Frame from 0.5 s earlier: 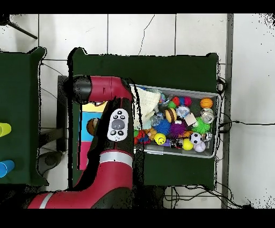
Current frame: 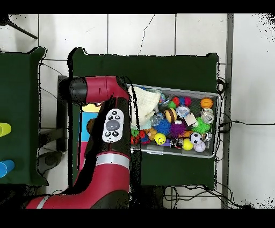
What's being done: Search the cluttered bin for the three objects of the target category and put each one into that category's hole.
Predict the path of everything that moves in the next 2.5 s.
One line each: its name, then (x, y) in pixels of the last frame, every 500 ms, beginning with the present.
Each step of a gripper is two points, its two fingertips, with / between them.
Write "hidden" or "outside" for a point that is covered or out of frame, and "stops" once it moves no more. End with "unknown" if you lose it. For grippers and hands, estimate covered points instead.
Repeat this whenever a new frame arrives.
gripper: (102, 95)/(102, 95) (97, 94)/(97, 94) (91, 93)/(91, 93) (89, 83)/(89, 83) (96, 69)/(96, 69) (116, 66)/(116, 66)

